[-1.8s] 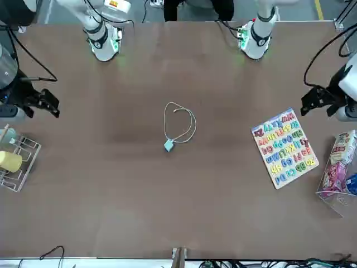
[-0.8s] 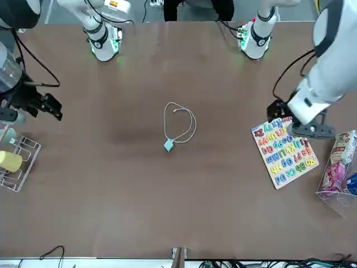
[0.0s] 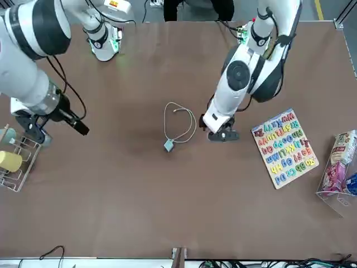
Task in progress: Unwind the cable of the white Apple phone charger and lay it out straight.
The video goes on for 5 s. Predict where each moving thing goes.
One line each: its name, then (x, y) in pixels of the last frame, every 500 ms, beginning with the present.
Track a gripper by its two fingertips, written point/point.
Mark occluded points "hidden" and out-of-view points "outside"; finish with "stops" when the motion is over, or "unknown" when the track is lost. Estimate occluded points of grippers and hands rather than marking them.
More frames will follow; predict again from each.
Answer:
white phone charger with cable: (178, 128) (178, 128) (178, 128) (178, 128) (178, 128) (178, 128) (178, 129) (179, 129) (182, 129) (185, 129) (186, 125)
left gripper: (85, 135)/(89, 130) (95, 141)/(99, 135) (94, 144)/(100, 138) (94, 146)/(101, 139) (95, 147)/(102, 140) (95, 147)/(102, 140) (95, 147)/(102, 140) (96, 148)/(103, 140) (102, 148)/(108, 140) (115, 147)/(120, 141) (134, 149)/(137, 143)
right gripper: (204, 131)/(201, 126) (196, 137)/(194, 132) (194, 138)/(190, 133) (192, 138)/(188, 134) (191, 138)/(188, 134) (190, 137)/(188, 135) (190, 137)/(189, 136) (193, 135)/(192, 134) (197, 132)/(196, 131) (199, 126)/(198, 125) (199, 117)/(197, 116)

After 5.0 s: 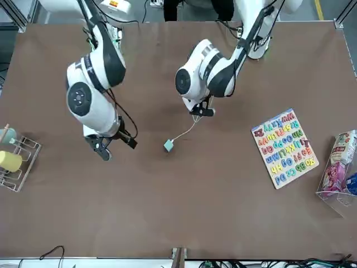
white phone charger with cable: (186, 125) (186, 127) (187, 127) (189, 121) (187, 111) (183, 101) (180, 92) (180, 88) (180, 85) stops
left gripper: (134, 149)/(137, 143) (143, 152)/(146, 146) (146, 154)/(149, 148) (146, 155)/(149, 149) (152, 154)/(156, 148) (160, 154)/(164, 148) (167, 154)/(172, 147) (168, 152)/(176, 146) (170, 151)/(180, 146) stops
right gripper: (199, 117)/(197, 116) (199, 121)/(198, 120) (203, 120)/(201, 119) (209, 87)/(207, 86) (204, 59)/(202, 58) (197, 34)/(195, 33) (191, 14)/(190, 13) (191, 9)/(190, 8) (191, 5)/(190, 4) (190, 4)/(188, 3) (189, 3)/(187, 2)

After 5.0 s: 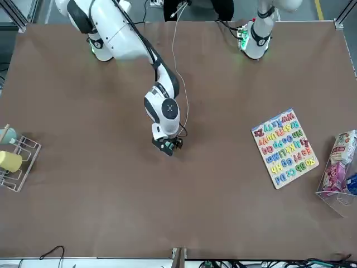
white phone charger with cable: (179, 85) (179, 85) (178, 85) (177, 86) (174, 88) (172, 97) (171, 105) (172, 111) (173, 111) (173, 111) (174, 120)
left gripper: (168, 149)/(178, 148) (168, 149)/(176, 147) (168, 148)/(175, 146) (167, 151)/(174, 149) (164, 156)/(172, 155) (159, 169)/(167, 168) (157, 178)/(165, 178) (157, 184)/(165, 185) (160, 183)/(169, 183) (160, 183)/(171, 182) (156, 187)/(167, 188)
right gripper: (189, 3)/(187, 2) (189, 3)/(187, 2) (189, 3)/(187, 2) (189, 3)/(187, 2) (190, 4)/(188, 3) (192, 9)/(191, 8) (195, 15)/(193, 14) (196, 20)/(194, 19) (196, 24)/(194, 23) (196, 26)/(193, 24) (198, 27)/(190, 24)

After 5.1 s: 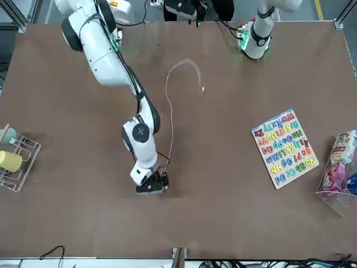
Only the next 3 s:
left gripper: (155, 189)/(166, 189) (133, 194)/(143, 193) (104, 185)/(109, 180) (70, 151)/(71, 143) (56, 127)/(57, 120) (53, 122)/(54, 116) (50, 118)/(52, 112)
right gripper: (198, 27)/(190, 24) (214, 41)/(196, 42) (224, 65)/(208, 64) (242, 94)/(238, 87) (276, 102)/(272, 95) (296, 99)/(294, 92) (317, 96)/(315, 90)

